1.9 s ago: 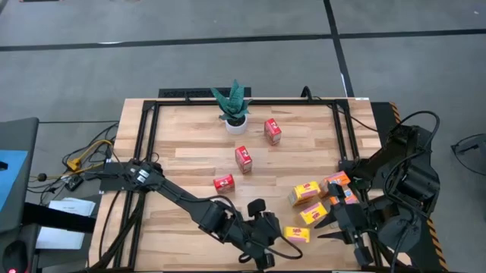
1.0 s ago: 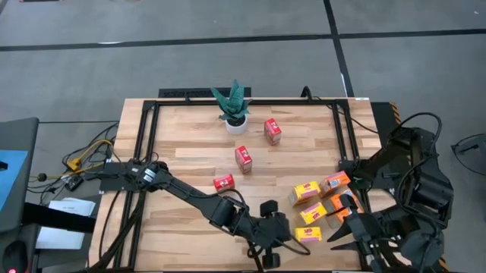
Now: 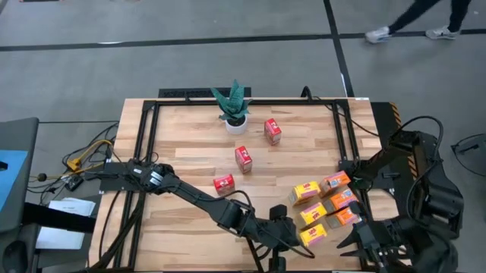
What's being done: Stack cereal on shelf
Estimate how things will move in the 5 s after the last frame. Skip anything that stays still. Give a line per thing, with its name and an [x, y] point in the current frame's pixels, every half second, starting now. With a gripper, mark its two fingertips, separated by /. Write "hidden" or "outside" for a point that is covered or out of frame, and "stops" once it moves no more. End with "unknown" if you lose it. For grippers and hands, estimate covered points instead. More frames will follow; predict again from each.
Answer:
yellow cereal box: [311, 236] [317, 233] [323, 231] stops
robot's left gripper: [300, 243]/[300, 243] [306, 235]/[306, 235] [311, 237]/[311, 237] [304, 231]/[304, 231] [306, 220]/[306, 220] [299, 240]/[299, 240] [296, 241]/[296, 241] [293, 240]/[293, 240] [253, 189]/[253, 193] [243, 160]/[239, 178] [253, 151]/[244, 164]
robot's right gripper: [341, 256]/[338, 248] [338, 256]/[337, 251] [337, 254]/[337, 253] [337, 256]/[336, 253] [337, 256]/[336, 253] [335, 255]/[335, 255] [323, 248]/[323, 247] [323, 245]/[322, 244] [328, 247]/[327, 244] [334, 242]/[331, 229] [337, 235]/[333, 219]

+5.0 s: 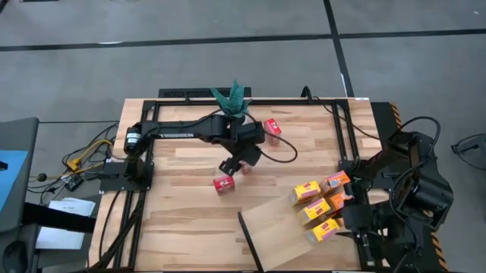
red cereal box: [243, 160] [243, 160] [243, 160] [246, 158] [248, 158] [253, 163] [260, 189] [264, 212] [265, 221] [267, 227] [269, 232]
robot's left gripper: [253, 151]/[244, 164] [250, 150]/[239, 161] [250, 150]/[239, 160] [249, 152]/[241, 159] [246, 154]/[242, 160] [245, 153]/[243, 161] [257, 182]/[256, 191] [255, 206]/[254, 216] [260, 216]/[261, 225] [264, 223]/[264, 234] [265, 225]/[265, 237]
robot's right gripper: [337, 235]/[333, 219] [324, 217]/[322, 205] [318, 211]/[318, 199] [317, 209]/[317, 199] [318, 209]/[317, 200] [322, 213]/[322, 205] [329, 220]/[327, 211] [323, 214]/[322, 205] [314, 210]/[313, 201] [312, 212]/[312, 204] [312, 213]/[311, 205]

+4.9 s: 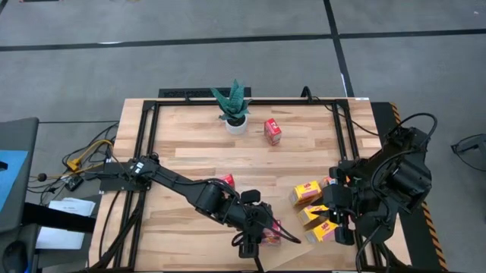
red cereal box: [269, 232] [270, 231] [271, 230] [273, 228] [272, 236] [272, 238] [271, 238] [271, 238] [273, 240] stops
robot's left gripper: [265, 225]/[265, 237] [266, 225]/[266, 237] [267, 221]/[268, 233] [270, 221]/[272, 233] [276, 221]/[277, 241] [271, 222]/[271, 243] [243, 207]/[243, 223] [255, 213]/[255, 214] [261, 228]/[261, 228] [263, 234]/[263, 234] [264, 237]/[264, 237]

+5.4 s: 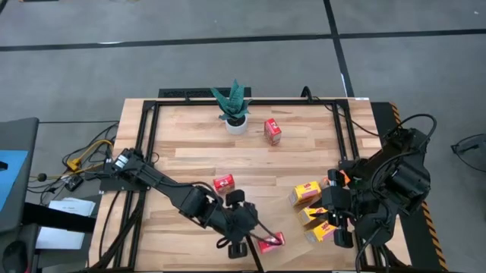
robot's left gripper: [253, 229]/[253, 229] [258, 236]/[258, 236] [265, 236]/[265, 236] [275, 239]/[275, 239] [273, 230]/[273, 230] [250, 196]/[251, 198] [223, 161]/[225, 178] [227, 170]/[228, 189] [226, 173]/[227, 191] [224, 173]/[226, 191] [223, 179]/[224, 191]
robot's right gripper: [310, 216]/[310, 207] [310, 216]/[310, 207] [310, 216]/[309, 208] [310, 216]/[310, 208] [310, 216]/[310, 207] [311, 215]/[310, 207] [319, 220]/[318, 211] [321, 216]/[320, 208] stops

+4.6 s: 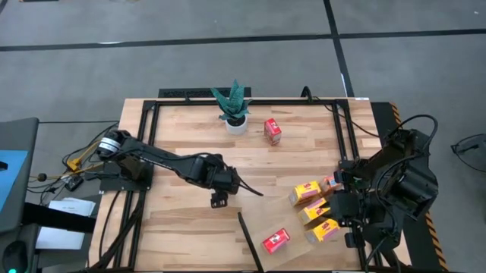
red cereal box: hidden hidden hidden hidden [251, 199] [255, 212] [258, 218] [259, 222] [260, 225] [262, 223] [264, 222]
robot's left gripper: [224, 174]/[226, 190] [223, 179]/[225, 191] [223, 181]/[224, 189] [228, 182]/[230, 190] [243, 190]/[244, 200] [248, 202]/[250, 212] [252, 211]/[253, 219] [254, 213]/[255, 221] [257, 215]/[257, 224] [257, 212]/[258, 225] [258, 210]/[259, 226]
robot's right gripper: [321, 216]/[320, 208] [321, 216]/[320, 207] [321, 216]/[320, 207] [317, 211]/[316, 203] [317, 212]/[316, 203] [317, 211]/[316, 202] stops

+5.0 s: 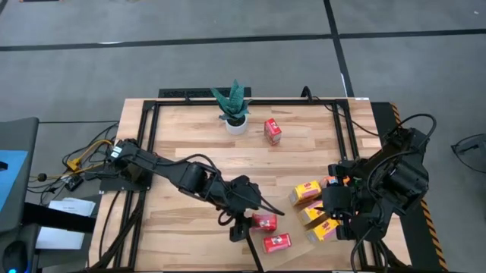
red cereal box: [264, 222] [264, 224] [264, 224] [268, 229] [273, 228] stops
robot's left gripper: [258, 210]/[259, 226] [248, 190]/[250, 203] [246, 206]/[246, 207] [253, 223]/[253, 223] [260, 225]/[260, 225] [258, 224]/[258, 224] [263, 214]/[263, 214] [264, 224]/[264, 224] [261, 227]/[261, 227] [256, 190]/[255, 195] [253, 127]/[251, 146]
robot's right gripper: [314, 208]/[314, 200] [314, 208]/[314, 200] [314, 208]/[314, 200] [314, 209]/[313, 200] [314, 209]/[313, 201] [313, 211]/[312, 203] [313, 212]/[313, 203] [313, 211]/[313, 203] [313, 212]/[312, 203] [313, 211]/[313, 203] [325, 221]/[323, 212]

